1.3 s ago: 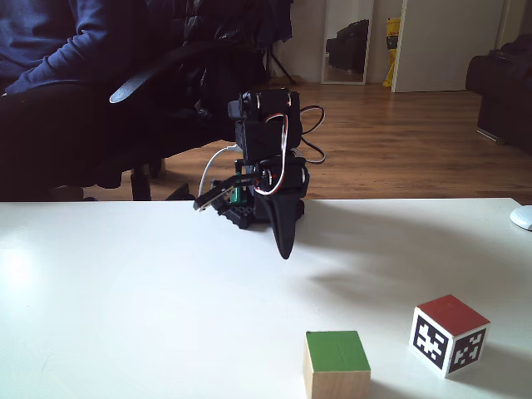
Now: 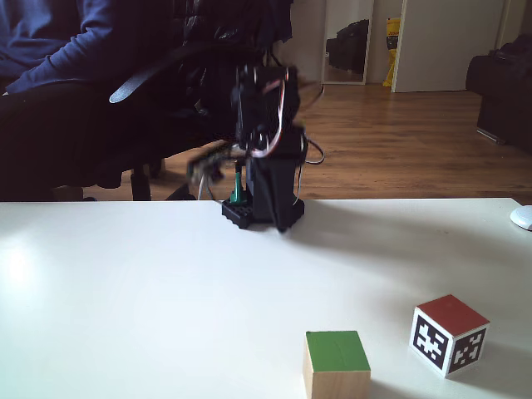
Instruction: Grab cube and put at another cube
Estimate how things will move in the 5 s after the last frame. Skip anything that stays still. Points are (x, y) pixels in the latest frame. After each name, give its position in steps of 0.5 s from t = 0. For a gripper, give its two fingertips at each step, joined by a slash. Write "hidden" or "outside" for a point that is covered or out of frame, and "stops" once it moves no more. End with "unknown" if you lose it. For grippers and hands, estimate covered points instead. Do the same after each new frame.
wooden cube with green top: (336, 369) (336, 369) (336, 369) (336, 369) (336, 369) (336, 369) (349, 356) (364, 341) (392, 319) (428, 295) (463, 270)
black robot gripper: (283, 232)/(281, 227) (296, 219)/(292, 213) (319, 267)/(309, 248) (342, 334)/(327, 299) (360, 380)/(340, 335) (349, 396)/(334, 356) (355, 388)/(343, 348) (368, 376)/(358, 333) (397, 354)/(381, 313) (436, 326)/(411, 288) (476, 297)/(441, 263)

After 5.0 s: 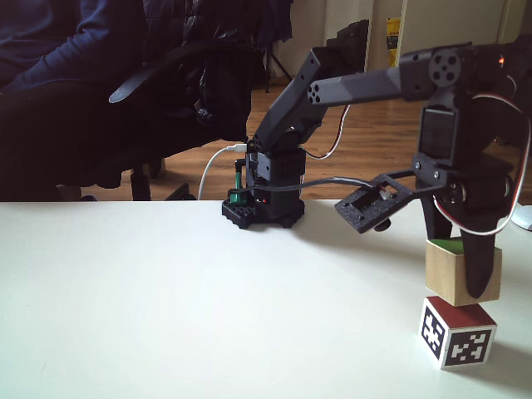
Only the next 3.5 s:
wooden cube with green top: (463, 270) (463, 278) (463, 286) (463, 290) stops
black robot gripper: (476, 297)/(441, 263) (480, 306)/(441, 269) (484, 315)/(440, 275) (492, 295)/(440, 261) (428, 260)/(391, 241) (314, 261)/(309, 251) (296, 260)/(293, 252) (278, 260)/(277, 253)

